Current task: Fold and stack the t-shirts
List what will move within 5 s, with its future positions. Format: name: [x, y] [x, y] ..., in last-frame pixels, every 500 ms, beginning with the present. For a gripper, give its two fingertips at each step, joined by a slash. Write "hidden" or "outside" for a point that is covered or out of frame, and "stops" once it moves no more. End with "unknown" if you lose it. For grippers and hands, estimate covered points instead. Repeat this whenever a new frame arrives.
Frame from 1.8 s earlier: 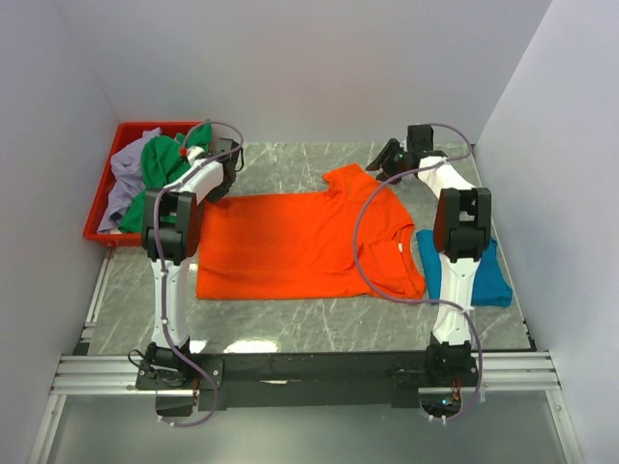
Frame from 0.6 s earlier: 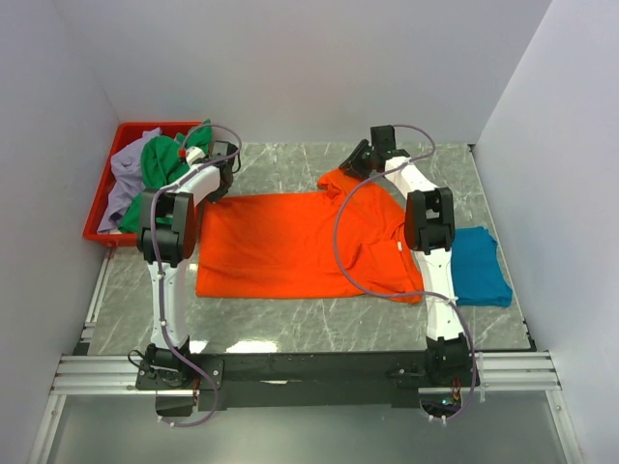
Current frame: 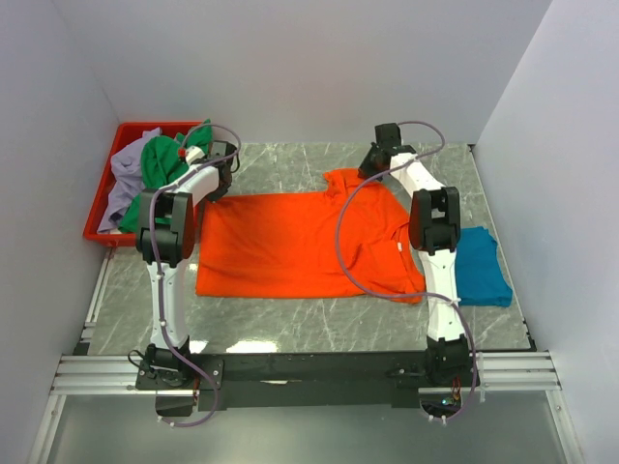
orange t-shirt: [313, 243] [313, 243] [313, 243] [313, 243] [313, 243] [313, 243] [313, 242] [313, 241] [311, 246] [311, 255] [311, 256]
robot's left gripper: [213, 198]/[213, 198] [213, 198]/[213, 198] [214, 198]/[214, 198] [215, 198]/[215, 198] [215, 198]/[215, 198] [215, 199]/[215, 199] [214, 195]/[214, 195] [214, 191]/[214, 191] [209, 198]/[209, 198] [208, 218]/[208, 218] [208, 221]/[208, 221]
robot's right gripper: [360, 175]/[361, 175] [374, 179]/[382, 183] [366, 157]/[381, 163] [363, 178]/[375, 182] [366, 185]/[368, 185] [379, 181]/[379, 181] [387, 173]/[387, 173] [390, 180]/[390, 180] [398, 195]/[398, 195] [401, 222]/[401, 222] [401, 232]/[401, 232]

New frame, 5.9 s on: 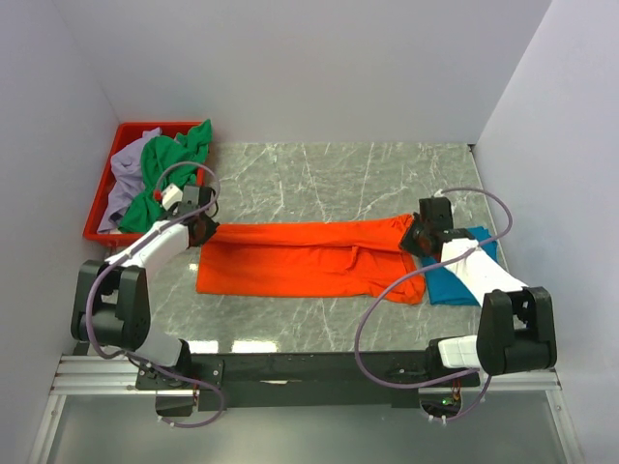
robot's left gripper: [207, 233]/[208, 233] [206, 244]/[217, 232] [224, 237]/[234, 227] [235, 240]/[246, 232] [240, 242]/[250, 235] [242, 243]/[252, 236] [243, 243]/[252, 236] [245, 243]/[254, 237] [248, 246]/[257, 241] [278, 255]/[291, 251] [338, 258]/[353, 259]
robot's right gripper: [402, 246]/[402, 246] [394, 250]/[406, 257] [366, 218]/[378, 223] [354, 229]/[363, 232] [356, 228]/[362, 230] [354, 225]/[359, 227] [358, 229]/[358, 229] [358, 239]/[358, 239] [352, 269]/[353, 269] [370, 242]/[386, 250] [383, 231]/[397, 238]

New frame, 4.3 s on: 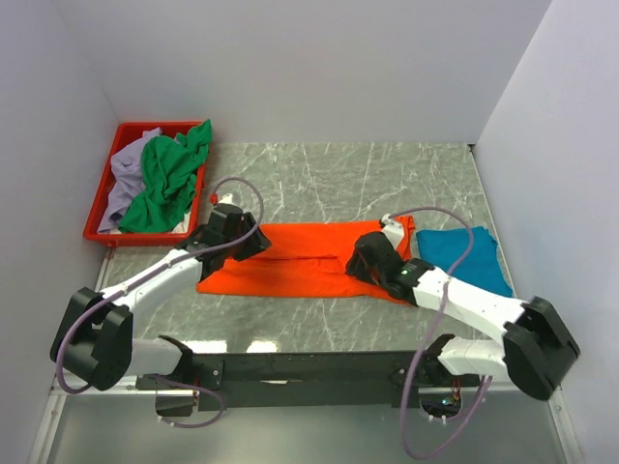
robot's left gripper: [259, 249]/[270, 243] [322, 257]/[337, 256] [339, 265]/[352, 267] [341, 267]/[342, 267] [340, 267]/[340, 267] [331, 269]/[335, 270] [332, 258]/[338, 258] [337, 270]/[338, 270] [332, 259]/[335, 259] [273, 278]/[276, 277] [267, 279]/[269, 278]
robot's right gripper: [348, 264]/[363, 269] [386, 229]/[401, 237] [379, 236]/[393, 242] [384, 252]/[388, 254] [390, 254]/[390, 254] [386, 275]/[392, 278] [385, 268]/[393, 273] [381, 291]/[385, 294] [384, 272]/[388, 275] [364, 279]/[369, 282] [351, 253]/[356, 255]

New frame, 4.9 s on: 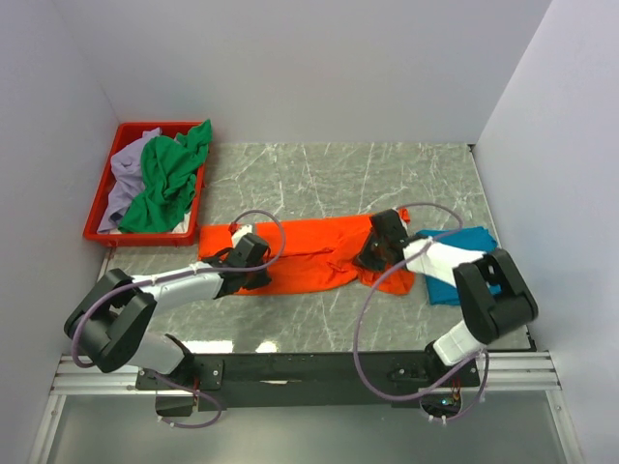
orange t-shirt: [307, 254] [295, 250] [303, 248] [307, 246] [310, 248] [317, 255] [324, 264] [324, 264] [323, 263] [322, 257] [322, 256]
robot's left gripper: [267, 279]/[269, 278] [280, 293]/[283, 292] [307, 307]/[313, 303] [286, 290]/[291, 289] [278, 306]/[278, 306] [307, 322]/[307, 322] [325, 330]/[329, 330] [312, 279]/[318, 277] [289, 253]/[294, 251] [287, 233]/[293, 230] [307, 228]/[313, 226]
robot's right gripper: [355, 261]/[359, 264] [343, 225]/[347, 226] [346, 208]/[354, 208] [357, 196]/[366, 198] [361, 211]/[366, 212] [366, 191]/[370, 192] [366, 185]/[376, 187] [375, 190]/[385, 193] [368, 202]/[375, 205] [349, 184]/[359, 188] [358, 171]/[371, 177]

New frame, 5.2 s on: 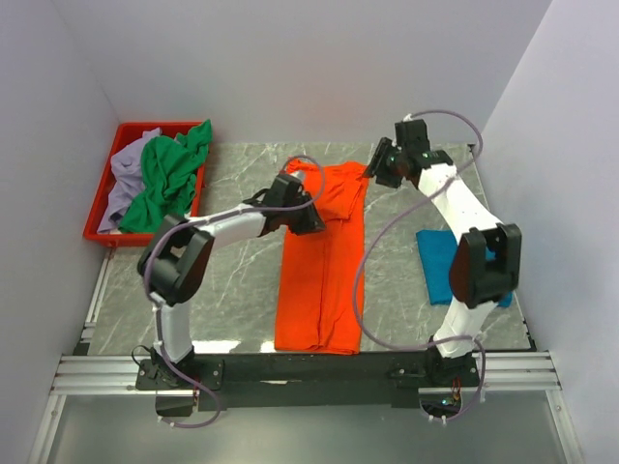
robot's left gripper: [320, 230]/[326, 227] [333, 233]/[338, 231] [337, 226]/[341, 225] [336, 226]/[336, 226] [336, 226]/[336, 226] [335, 226]/[335, 226] [335, 225]/[335, 225] [334, 225]/[334, 225] [332, 223]/[332, 223] [330, 223]/[332, 223] [317, 225]/[320, 224]
robot's right gripper: [363, 175]/[376, 181] [366, 242]/[377, 247] [358, 271]/[369, 275] [351, 304]/[363, 307] [345, 341]/[357, 340] [340, 346]/[356, 343] [347, 348]/[358, 347] [354, 346]/[354, 346] [363, 349]/[363, 349] [360, 350]/[363, 350] [351, 345]/[359, 345]

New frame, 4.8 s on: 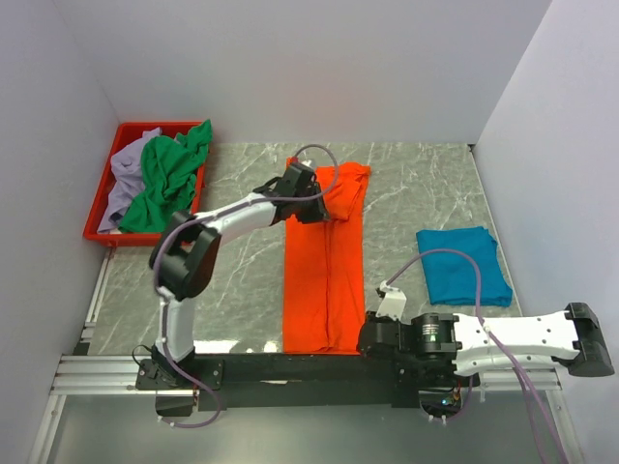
orange t-shirt: [324, 257] [324, 257] [324, 257] [324, 257] [324, 257] [323, 261] [322, 260] [322, 241] [322, 231] stops
robot's left gripper: [325, 219]/[330, 218] [283, 283]/[287, 282] [274, 322]/[284, 319] [279, 337]/[290, 333] [289, 344]/[290, 344] [285, 355]/[285, 355] [288, 314]/[288, 314] [285, 252]/[285, 252] [287, 232]/[287, 232] [276, 226]/[291, 220] [299, 247]/[300, 247]
robot's right gripper: [357, 347]/[365, 348] [329, 340]/[340, 339] [357, 335]/[367, 337] [358, 345]/[369, 349] [357, 347]/[363, 349] [362, 357]/[362, 357] [357, 322]/[357, 322] [360, 258]/[360, 258] [356, 236]/[356, 236] [351, 222]/[365, 226] [340, 249]/[350, 250]

